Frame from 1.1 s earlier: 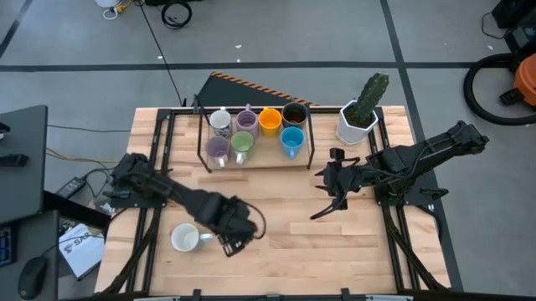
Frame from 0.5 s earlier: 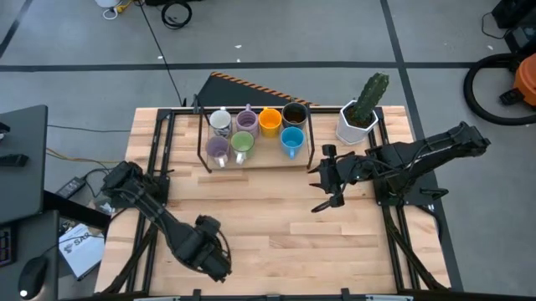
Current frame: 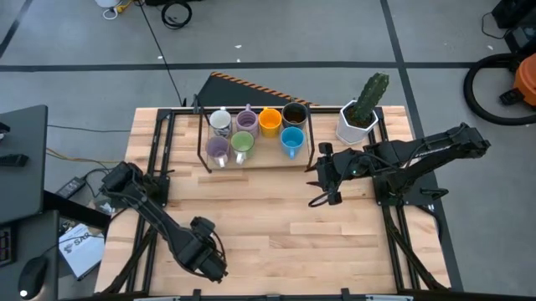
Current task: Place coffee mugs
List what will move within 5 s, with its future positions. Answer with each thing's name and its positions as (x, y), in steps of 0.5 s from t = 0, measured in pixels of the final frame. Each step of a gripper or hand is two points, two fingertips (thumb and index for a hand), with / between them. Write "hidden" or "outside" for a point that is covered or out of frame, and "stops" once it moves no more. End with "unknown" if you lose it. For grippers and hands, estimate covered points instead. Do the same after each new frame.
white mug: hidden hidden hidden hidden hidden (262, 154) (268, 146) stops
robot's left gripper: (190, 245)/(197, 249) (198, 245)/(198, 246) (225, 218)/(224, 220) (244, 187)/(242, 187) (258, 164)/(256, 165) (259, 153)/(258, 155) (261, 151)/(260, 152) (263, 150)/(260, 153) (264, 146)/(260, 151) (265, 144)/(261, 150) (264, 138)/(259, 147)
robot's right gripper: (306, 182)/(305, 172) (306, 183)/(305, 173) (305, 183)/(304, 173) (303, 169)/(304, 160) (307, 167)/(309, 158) (306, 160)/(308, 151) stops

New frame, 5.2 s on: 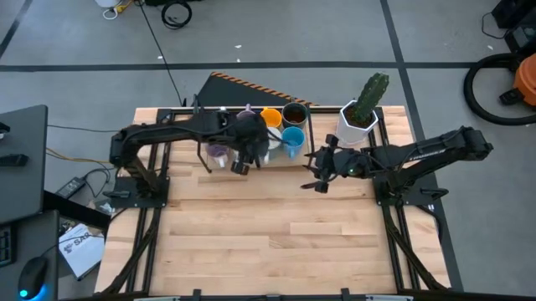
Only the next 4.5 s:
human hand: outside outside outside outside outside outside outside outside (4, 299)/(15, 282) (12, 289)/(22, 266)
robot's left gripper: (263, 142)/(260, 153) (249, 155)/(248, 163) (244, 153)/(244, 162) (227, 161)/(227, 171) (218, 163)/(219, 172) (202, 169)/(201, 176) stops
robot's right gripper: (302, 164)/(305, 155) (313, 162)/(315, 155) (324, 163)/(326, 158) (330, 164)/(331, 158) stops

